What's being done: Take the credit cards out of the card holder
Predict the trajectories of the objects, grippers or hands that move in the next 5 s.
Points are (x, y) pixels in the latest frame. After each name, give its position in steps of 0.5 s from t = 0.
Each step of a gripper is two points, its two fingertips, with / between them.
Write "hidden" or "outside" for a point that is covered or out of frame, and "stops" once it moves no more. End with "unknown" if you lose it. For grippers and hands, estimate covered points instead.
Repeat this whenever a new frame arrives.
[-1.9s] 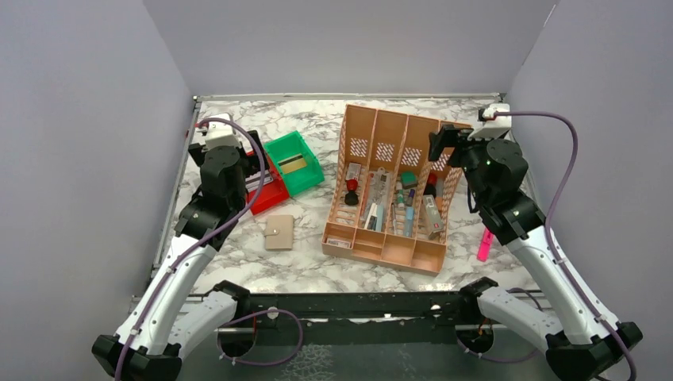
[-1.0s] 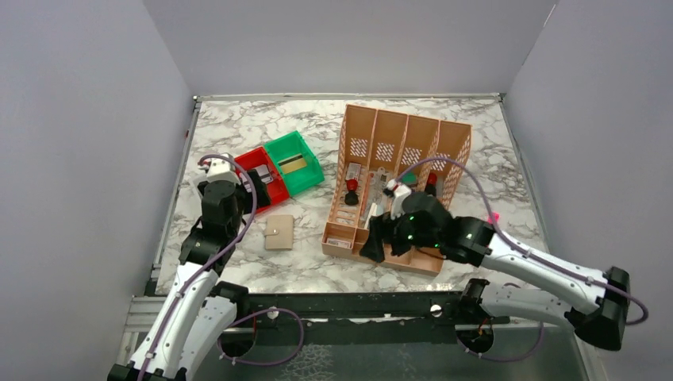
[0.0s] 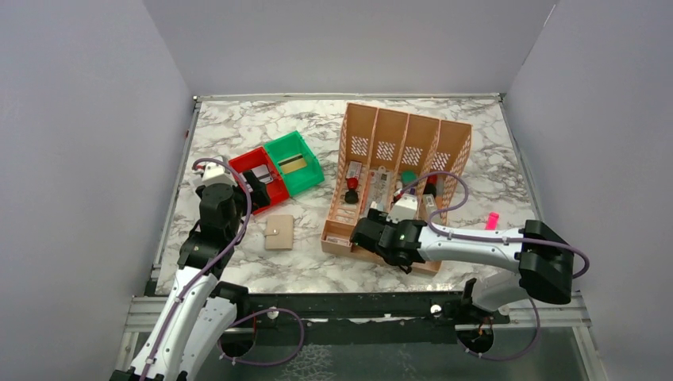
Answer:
peach mesh desk organizer: (395, 188) (408, 158) (425, 127) (434, 113) (445, 107) stops
green plastic bin: (293, 163) (293, 163) (293, 163) (293, 163) (293, 163) (293, 163) (293, 163) (293, 163) (297, 164) (313, 167) (336, 169)
red plastic bin: (259, 180) (259, 180) (259, 180) (259, 180) (259, 180) (259, 180) (259, 180) (259, 180) (261, 180) (275, 179) (296, 177)
white plastic bin: (222, 198) (222, 198) (222, 198) (222, 198) (222, 198) (222, 198) (222, 198) (222, 198) (224, 197) (237, 191) (256, 185)
robot's right gripper: (371, 232)/(401, 240) (378, 199)/(406, 210) (396, 168)/(422, 179) (417, 154)/(444, 163) (443, 149)/(469, 160) (411, 167)/(430, 176) (337, 175)/(357, 172) (299, 156)/(322, 149) (300, 154)/(322, 147) (320, 163)/(340, 157) (349, 167)/(370, 163)

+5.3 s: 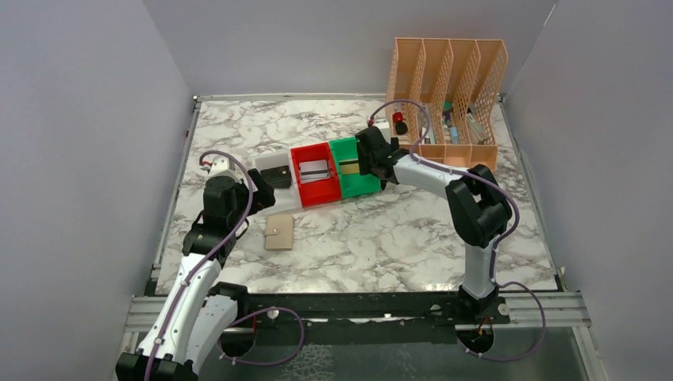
green plastic bin: (355, 167) (359, 167) (360, 170) (361, 172) (361, 172) (361, 172) (361, 172) (363, 172) (371, 176) (377, 180) (377, 180)
red plastic bin: (316, 175) (318, 175) (320, 176) (321, 177) (321, 177) (321, 177) (321, 177) (323, 177) (330, 182) (336, 185) (336, 185)
white plastic bin: (276, 182) (278, 181) (280, 181) (281, 181) (281, 181) (281, 181) (281, 181) (283, 182) (290, 187) (296, 190) (296, 190)
beige card holder: (279, 232) (279, 232) (279, 232) (285, 233) (302, 235) (319, 238) stops
robot's left gripper: (243, 197)/(271, 187) (256, 223)/(279, 209) (258, 238)/(278, 221) (264, 234)/(278, 224) (279, 234)/(286, 231) (307, 246)/(316, 245) (292, 229)/(315, 225) (282, 228)/(308, 224) (282, 228)/(308, 224) (290, 232)/(315, 229) (291, 237)/(311, 233)
robot's right gripper: (367, 166)/(389, 163) (375, 168)/(394, 166) (377, 179)/(396, 177) (380, 186)/(399, 185) (381, 184)/(402, 185) (375, 203)/(396, 204) (337, 184)/(357, 181) (337, 189)/(358, 184) (354, 198)/(374, 196) (349, 197)/(370, 193) (331, 241)/(344, 237)

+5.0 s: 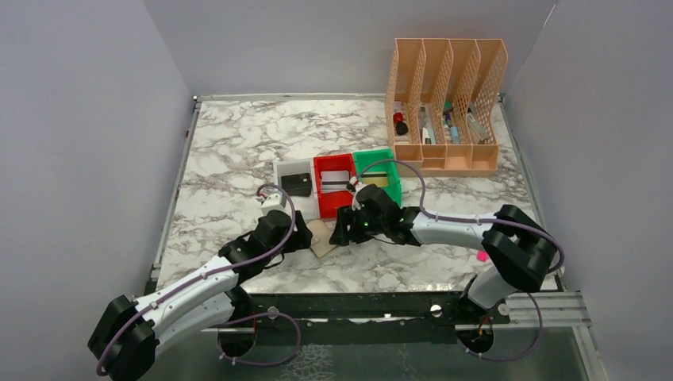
beige card holder: (321, 238) (328, 247) (335, 254) (343, 258) (352, 262) (354, 263) stops
robot's left gripper: (291, 236)/(311, 233) (302, 242)/(317, 241) (305, 248)/(323, 246) (306, 251)/(324, 250) (314, 256)/(330, 257) (342, 256)/(355, 260) (345, 256)/(356, 259) (345, 256)/(351, 257) (336, 261)/(341, 263) (331, 263)/(346, 267) (328, 265)/(341, 267)
robot's right gripper: (331, 241)/(344, 237) (327, 245)/(334, 243) (351, 266)/(353, 266) (363, 271)/(366, 271) (366, 273)/(369, 273) (364, 272)/(367, 272) (362, 272)/(365, 272) (364, 270)/(367, 270) (371, 266)/(375, 266) (361, 255)/(371, 253) (359, 259)/(369, 255)

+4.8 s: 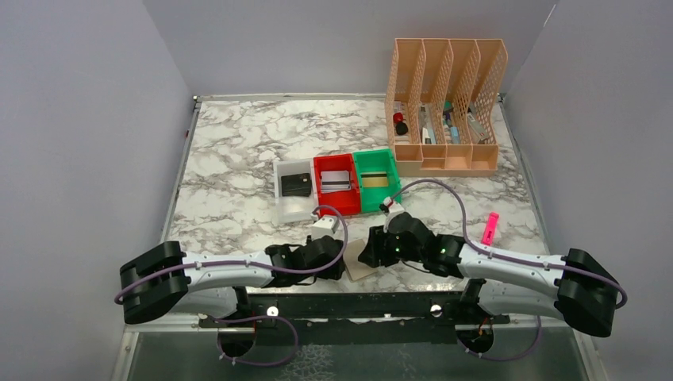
beige card holder: (359, 260) (357, 260) (357, 260) (355, 260) (353, 260) (351, 260) (349, 257) (349, 251) (351, 248) (356, 248) (347, 252)
robot's left gripper: (330, 264)/(344, 267) (327, 267)/(337, 269) (332, 267)/(336, 268) (332, 267)/(332, 267) (332, 266)/(332, 266) (331, 264)/(331, 264) (331, 261)/(331, 261) (328, 258)/(328, 258) (339, 245)/(339, 245) (359, 241)/(359, 241) (314, 255)/(314, 255)
robot's right gripper: (359, 257)/(370, 254) (357, 259)/(367, 255) (356, 263)/(366, 258) (348, 261)/(358, 255) (343, 268)/(355, 260) (339, 265)/(353, 257) (345, 257)/(354, 253) (356, 251)/(364, 249) (376, 254)/(382, 253) (376, 255)/(384, 254) (366, 247)/(376, 245)

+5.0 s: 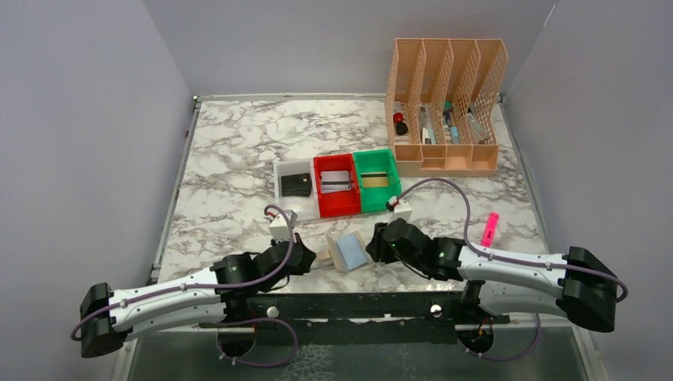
beige card holder: (347, 252) (342, 252) (337, 259) (335, 261) (340, 259) (343, 260) (346, 261) stops
robot's left gripper: (314, 255)/(314, 255) (308, 259)/(308, 259) (304, 252)/(318, 251) (319, 258)/(324, 258) (324, 260)/(329, 260) (323, 260)/(328, 260) (317, 254)/(321, 254) (322, 254)/(328, 255) stops
robot's right gripper: (367, 247)/(376, 245) (329, 261)/(334, 257) (326, 268)/(331, 266) (335, 264)/(341, 263) (348, 248)/(357, 245) (349, 245)/(361, 240) (361, 264)/(371, 262) (361, 262)/(371, 260) (360, 261)/(367, 259) (348, 264)/(356, 261) (343, 263)/(351, 260)

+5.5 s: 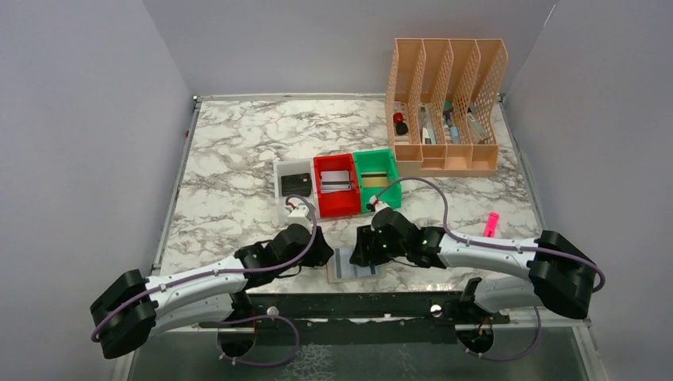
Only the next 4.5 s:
robot's left gripper: (322, 250)/(333, 251) (326, 251)/(337, 252) (330, 258)/(339, 259) (337, 257)/(340, 258) (334, 257)/(342, 258) (340, 249)/(350, 251) (342, 261)/(346, 262) stops
robot's right gripper: (351, 260)/(363, 257) (353, 260)/(366, 257) (349, 266)/(356, 265) (352, 268)/(355, 268) (354, 265)/(359, 265) (354, 265)/(358, 265) (355, 265)/(359, 266) (358, 266)/(358, 266) (362, 264)/(364, 264) (365, 265)/(365, 265)

